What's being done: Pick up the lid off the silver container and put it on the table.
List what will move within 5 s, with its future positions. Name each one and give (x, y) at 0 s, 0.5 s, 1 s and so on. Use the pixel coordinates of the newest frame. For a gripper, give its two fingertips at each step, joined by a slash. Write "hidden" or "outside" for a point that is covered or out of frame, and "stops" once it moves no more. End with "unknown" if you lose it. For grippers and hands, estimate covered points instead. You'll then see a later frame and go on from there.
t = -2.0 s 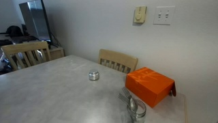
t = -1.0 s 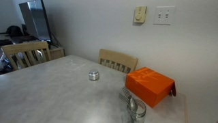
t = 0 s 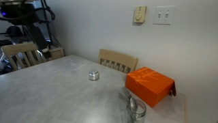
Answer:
gripper: (49, 56)/(43, 51) (64, 58)/(56, 53) (69, 51)/(57, 48) (83, 49)/(70, 48) (87, 54)/(77, 52) (81, 63)/(76, 60) (81, 64)/(76, 60) (88, 67)/(86, 62) (96, 66)/(92, 61) (99, 64)/(91, 60) (97, 65)/(89, 61)

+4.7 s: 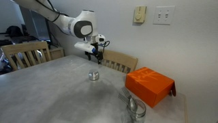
round silver lid: (94, 72) (94, 72) (94, 72) (94, 72) (94, 72) (95, 73) (93, 70) (89, 66) (85, 62) (82, 64) (81, 68)
gripper: (99, 64)/(90, 60) (95, 67)/(86, 63) (95, 69)/(87, 65) (96, 74)/(87, 70) (99, 74)/(91, 71) (99, 74)/(93, 71) (100, 71)/(94, 69) (98, 62)/(92, 60) (89, 61)/(84, 59) (84, 63)/(80, 61) (83, 73)/(82, 70)

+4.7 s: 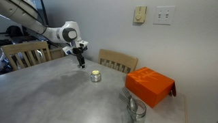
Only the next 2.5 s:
round silver lid: (81, 66) (82, 69) (82, 71) stops
gripper: (83, 67)/(81, 65) (83, 74)/(82, 71) (82, 75)/(82, 71) (84, 74)/(84, 71) (84, 75)/(85, 70) (88, 72)/(88, 67)

